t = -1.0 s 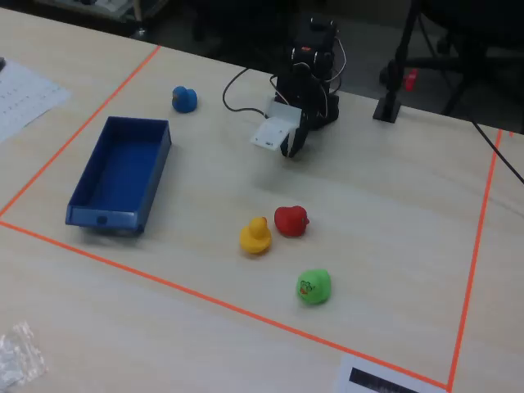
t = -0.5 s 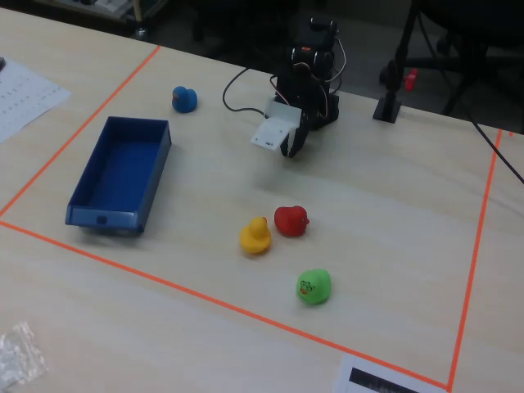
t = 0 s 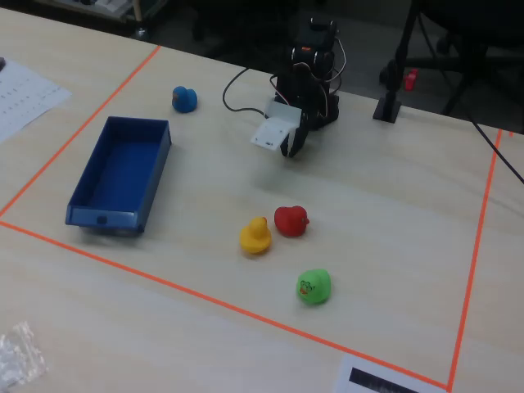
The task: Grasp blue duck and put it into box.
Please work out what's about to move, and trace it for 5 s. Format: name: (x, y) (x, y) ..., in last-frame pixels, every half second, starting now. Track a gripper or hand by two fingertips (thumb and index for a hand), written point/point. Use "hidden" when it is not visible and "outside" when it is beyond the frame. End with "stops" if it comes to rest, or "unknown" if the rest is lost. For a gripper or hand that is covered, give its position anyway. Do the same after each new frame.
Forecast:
blue rubber duck: (184, 100) (184, 100) (184, 100) (184, 100) (184, 100) (184, 100) (184, 100) (184, 100) (181, 91) (157, 109) (125, 146)
black robot gripper: (291, 157)/(285, 156) (291, 157)/(285, 156) (291, 157)/(285, 156) (291, 157)/(285, 156) (221, 119)/(205, 101) (153, 78)/(155, 47) (161, 100)/(150, 69) (167, 107)/(159, 85) (163, 100)/(159, 87) (138, 118)/(138, 109) (102, 152)/(104, 142)

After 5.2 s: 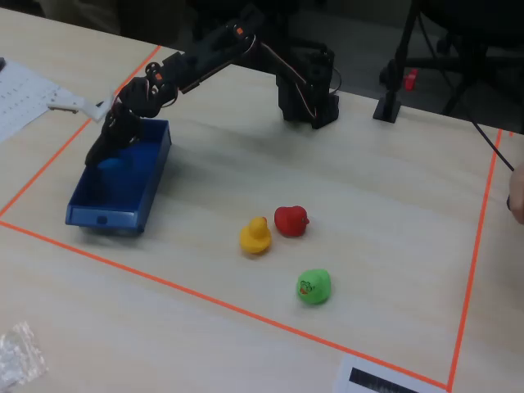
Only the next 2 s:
blue rubber duck: (113, 160) (111, 182) stops
black robot gripper: (87, 165)/(91, 154) (85, 151)/(89, 138) (221, 161)/(217, 158) (293, 161)/(288, 159) (292, 158)/(286, 156)
human hand on the left: outside outside outside (70, 23)/(72, 37) (82, 42)/(89, 70)

